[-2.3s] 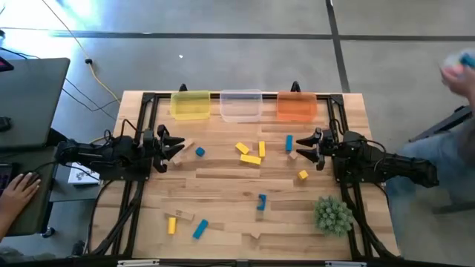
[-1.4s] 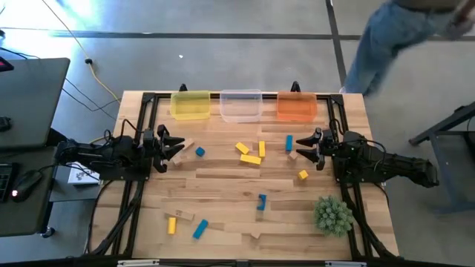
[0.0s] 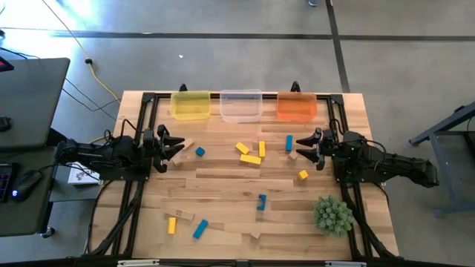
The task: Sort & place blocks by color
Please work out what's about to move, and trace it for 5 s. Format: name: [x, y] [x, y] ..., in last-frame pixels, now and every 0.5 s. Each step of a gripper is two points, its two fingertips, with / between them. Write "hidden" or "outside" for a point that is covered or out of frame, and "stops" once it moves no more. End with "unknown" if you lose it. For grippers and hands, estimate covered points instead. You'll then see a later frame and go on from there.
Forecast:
robot's left gripper: [185, 140]/[185, 146] [185, 140]/[185, 146] [185, 140]/[185, 146] [185, 140]/[185, 146] [185, 140]/[185, 146] [186, 140]/[186, 145] [185, 136]/[186, 144] [179, 123]/[182, 133] [188, 125]/[193, 134] [193, 133]/[199, 140] [194, 143]/[200, 148]

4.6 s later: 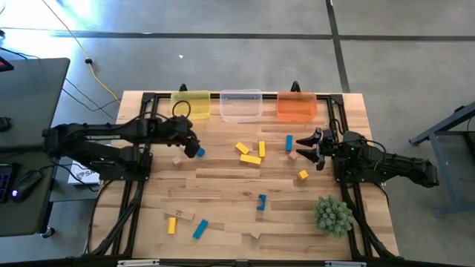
robot's left gripper: [194, 136]/[200, 142] [194, 144]/[200, 150] [195, 148]/[201, 153] [198, 149]/[204, 154] [199, 151]/[202, 154] [205, 149]/[208, 152] [213, 119]/[217, 121] [200, 98]/[205, 99] [189, 92]/[194, 92] [190, 101]/[194, 102] [190, 105]/[196, 106]

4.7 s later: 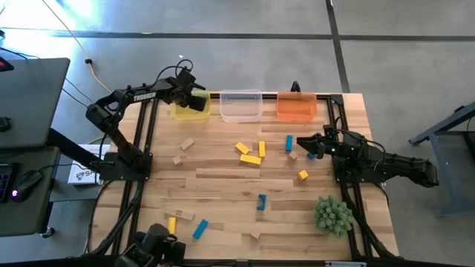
robot's left gripper: [190, 104]/[195, 105] [190, 105]/[196, 106] [192, 90]/[198, 92] [195, 77]/[200, 80] [190, 91]/[195, 94] [199, 107]/[203, 112] [203, 114]/[207, 119] stops
robot's right gripper: [296, 142]/[296, 139] [296, 141]/[296, 139] [304, 131]/[302, 128] [293, 128]/[294, 123] [272, 136]/[274, 129] [256, 149]/[257, 141] [252, 159]/[253, 150] [252, 164]/[254, 155] [252, 165]/[254, 156] [253, 165]/[254, 158] [253, 164]/[254, 161]

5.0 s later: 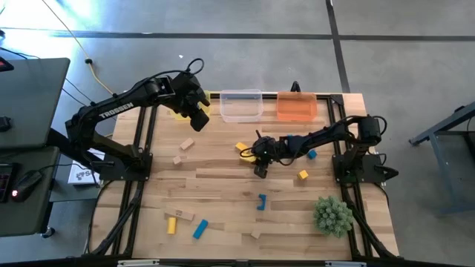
long yellow block: [250, 159] hidden hidden hidden hidden [294, 100] [296, 102] hidden hidden [299, 107] [299, 107]
robot's left gripper: [202, 114]/[207, 119] [203, 114]/[206, 119] [202, 112]/[205, 117] [202, 112]/[205, 117] [202, 112]/[205, 117] [201, 110]/[205, 115] [200, 109]/[205, 115] [199, 108]/[204, 113] [196, 106]/[201, 111] stops
robot's right gripper: [253, 164]/[254, 161] [249, 157]/[250, 153] [251, 135]/[252, 131] [273, 119]/[275, 114] [294, 109]/[297, 105] [293, 105]/[297, 103] [298, 107]/[302, 104] [298, 107]/[303, 104] [296, 101]/[301, 98] stops

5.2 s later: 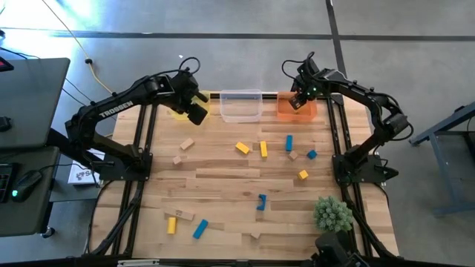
plain wooden block: [187, 144] [187, 144] [187, 144] [187, 144] [187, 144] [187, 144] hidden [225, 105] [232, 86] [231, 79] hidden
robot's left gripper: [192, 108]/[199, 113] [185, 124]/[192, 128] [182, 136]/[190, 140] [184, 143]/[191, 148] [183, 146]/[190, 151] [185, 147]/[189, 149] [199, 141]/[202, 143] [228, 112]/[231, 114] [232, 87]/[236, 88] [232, 90]/[235, 92] [234, 104]/[237, 106]

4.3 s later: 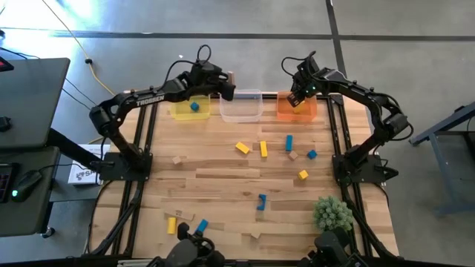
plain wooden block: [231, 79] hidden hidden hidden [245, 108] stops
robot's left gripper: [230, 85]/[234, 86] [234, 98]/[237, 100] [233, 106]/[237, 108] [233, 103]/[238, 106] [235, 97]/[240, 100] [224, 105]/[228, 110] [220, 113]/[223, 118] [214, 124]/[216, 130] [201, 125]/[204, 132] [196, 127]/[200, 134] [196, 128]/[200, 135]
robot's right gripper: [295, 96]/[300, 92] [295, 96]/[300, 92] [293, 97]/[298, 94] [287, 104]/[292, 101] [275, 120]/[280, 118] [268, 134]/[273, 132] [266, 138]/[272, 137] [265, 140]/[271, 139] [262, 147]/[268, 146] [260, 150]/[266, 149] [261, 151]/[266, 150]

